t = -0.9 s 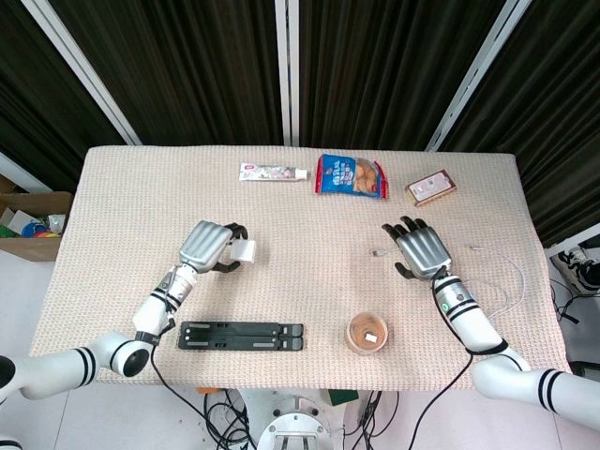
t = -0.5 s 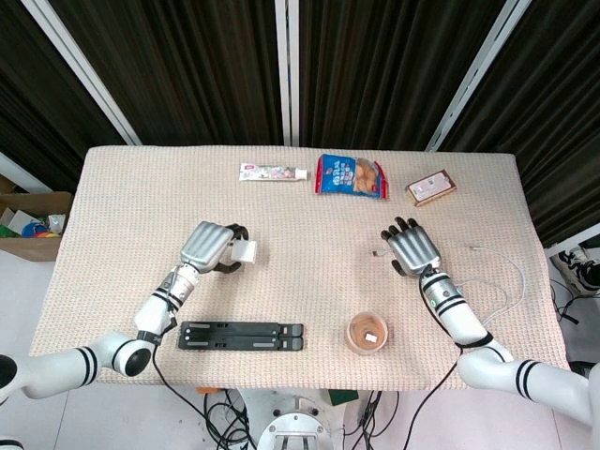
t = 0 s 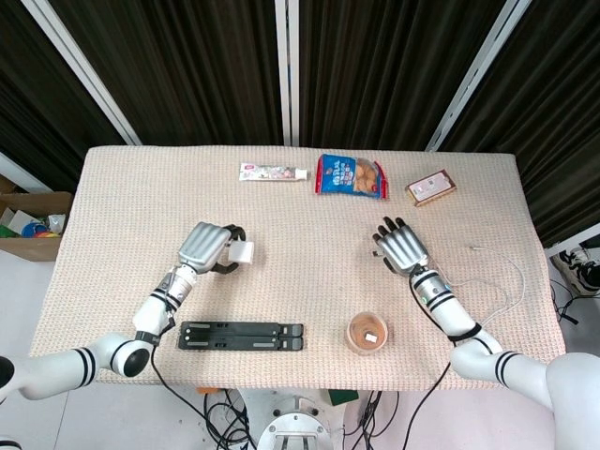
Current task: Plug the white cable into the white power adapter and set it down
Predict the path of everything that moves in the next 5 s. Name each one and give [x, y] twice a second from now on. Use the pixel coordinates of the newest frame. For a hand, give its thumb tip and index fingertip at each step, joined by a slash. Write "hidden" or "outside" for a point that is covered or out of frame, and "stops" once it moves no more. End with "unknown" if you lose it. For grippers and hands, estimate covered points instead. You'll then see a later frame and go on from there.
white power adapter: [241, 251] [239, 251] [238, 251] [235, 250] [243, 247] [252, 244] [259, 240] [266, 239] [272, 241] stops
white cable: [476, 280] [476, 280] [476, 280] [475, 278] [471, 276] [461, 274] [441, 277] [430, 276] [425, 275] stops
left robot hand: [236, 265]/[243, 239] [234, 264]/[241, 238] [234, 264]/[241, 239] [231, 263]/[237, 237] [239, 261]/[246, 234] [247, 257]/[255, 231] [255, 253]/[262, 227] [263, 252]/[269, 226] [269, 254]/[275, 227] stops
right robot hand: [384, 259]/[374, 237] [381, 257]/[372, 237] [381, 256]/[373, 237] [379, 250]/[374, 233] [367, 249]/[362, 234] [348, 248]/[343, 235] [317, 251]/[312, 238] [301, 248]/[297, 236] [296, 247]/[291, 235] stops

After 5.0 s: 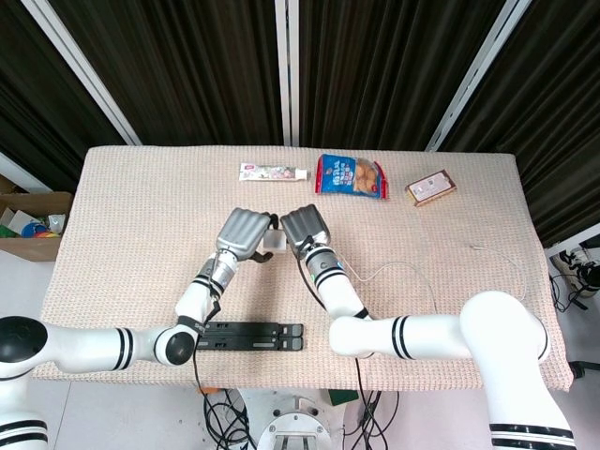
white power adapter: [274, 241] [273, 241] [272, 241] [272, 241] [273, 242] [274, 242] [274, 242] [276, 243] [274, 244] [263, 246] [257, 247]
white cable: [422, 274] [421, 274] [420, 274] [421, 274] [421, 274] [421, 274] [420, 274] [419, 274] [419, 276] [419, 286] [416, 287]
left robot hand: [272, 254]/[277, 227] [273, 256]/[276, 228] [272, 256]/[275, 228] [271, 256]/[274, 228] [272, 256]/[273, 228] [273, 256]/[274, 228] [273, 257]/[275, 228] [274, 257]/[276, 230] [272, 258]/[276, 231] [257, 258]/[266, 231] [213, 248]/[224, 217]
right robot hand: [293, 247]/[287, 235] [291, 247]/[285, 235] [291, 248]/[284, 235] [295, 248]/[289, 235] [299, 247]/[293, 235] [298, 248]/[293, 235] [296, 248]/[291, 235] [293, 249]/[289, 236] [300, 250]/[294, 231] [330, 254]/[320, 203] [385, 257]/[380, 194]

